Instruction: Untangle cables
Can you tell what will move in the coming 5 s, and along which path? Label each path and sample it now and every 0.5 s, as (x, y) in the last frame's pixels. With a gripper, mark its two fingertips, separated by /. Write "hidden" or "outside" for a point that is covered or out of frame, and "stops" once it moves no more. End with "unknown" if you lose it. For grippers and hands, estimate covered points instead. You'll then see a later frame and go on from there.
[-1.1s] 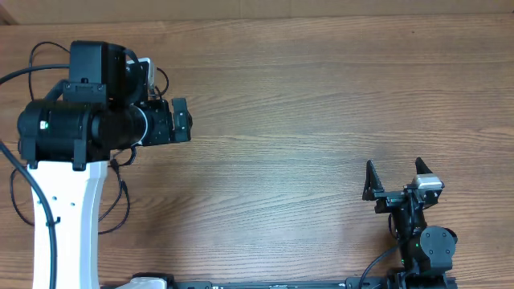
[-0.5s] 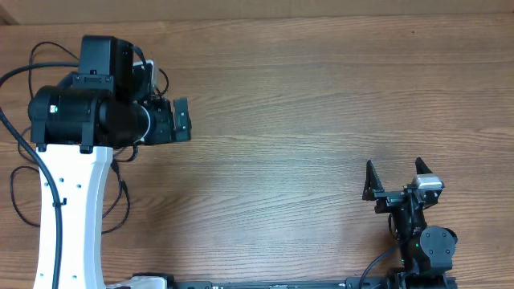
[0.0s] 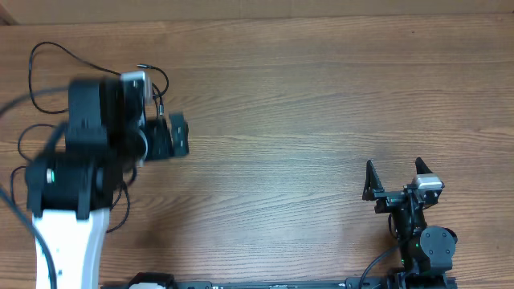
robot's left gripper: (138, 135)/(186, 130) (133, 177)/(181, 179) (137, 166)/(185, 170) (137, 159)/(184, 162) (140, 170)/(183, 169) stops

